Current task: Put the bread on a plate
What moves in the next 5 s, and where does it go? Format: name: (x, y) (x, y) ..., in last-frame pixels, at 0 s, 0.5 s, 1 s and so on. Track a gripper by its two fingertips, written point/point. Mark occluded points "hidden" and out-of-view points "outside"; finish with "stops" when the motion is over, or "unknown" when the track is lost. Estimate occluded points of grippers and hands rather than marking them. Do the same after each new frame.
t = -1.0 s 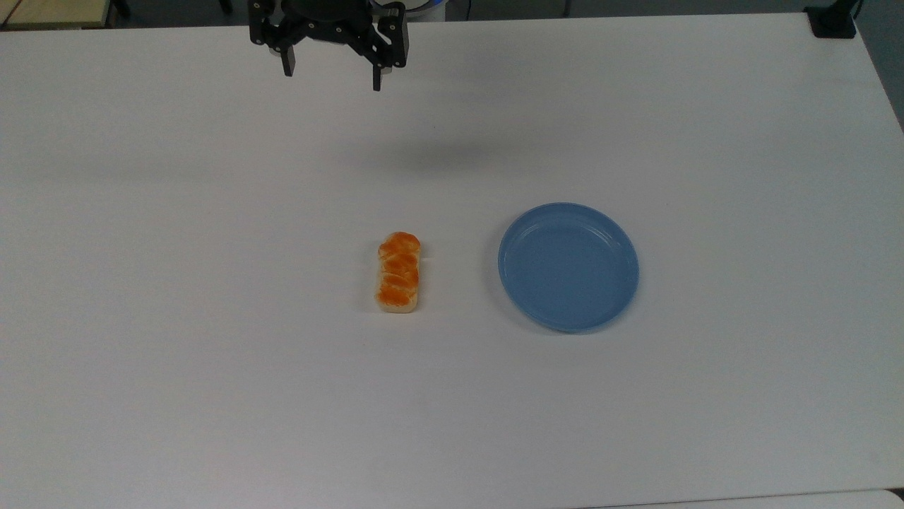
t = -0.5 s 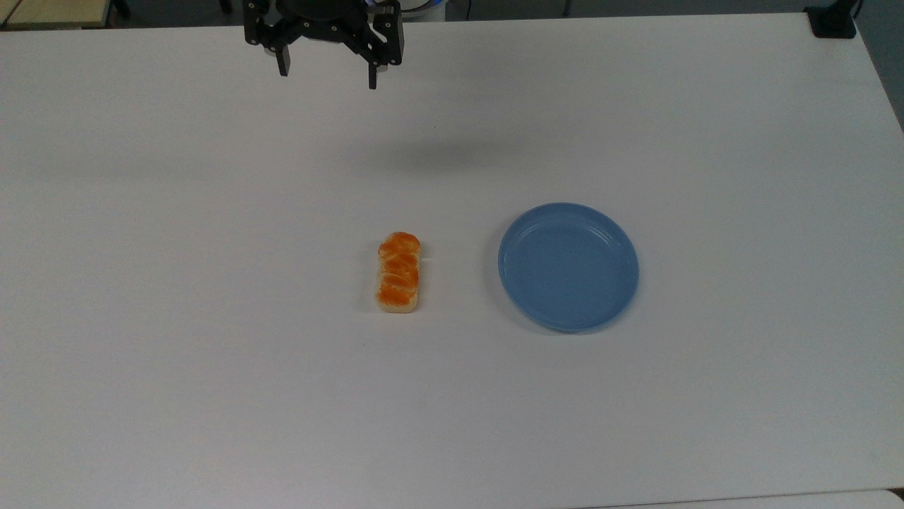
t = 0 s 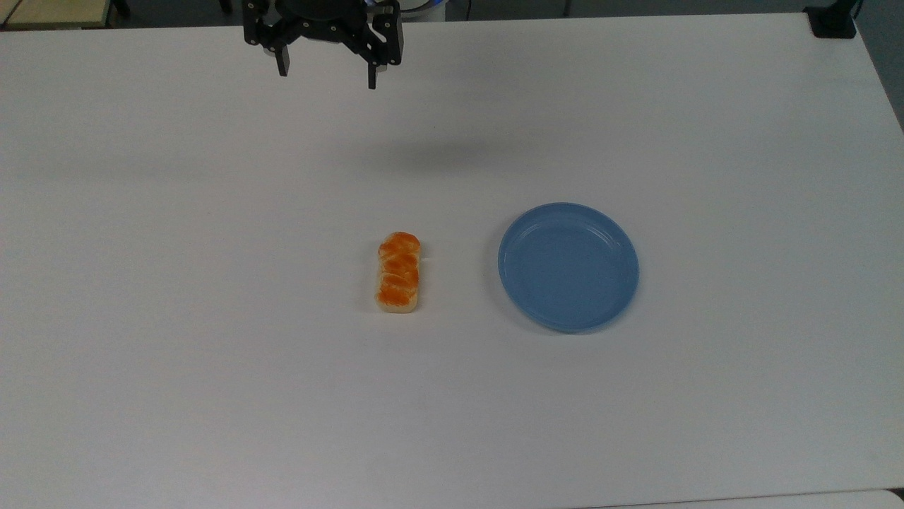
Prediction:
golden bread loaf: (398, 271) (398, 271) (398, 271) (398, 271) (398, 271) (402, 273) (438, 269) (539, 250) (562, 276) stops
gripper: (287, 72)/(367, 83) (286, 79)/(367, 89) (295, 129)/(373, 138) (340, 234)/(408, 240) (367, 271)/(429, 278) (378, 280)/(428, 289) (401, 276)/(441, 282) (521, 253)/(564, 258) (546, 270)/(591, 274) (535, 250)/(601, 257) (526, 261)/(587, 273)

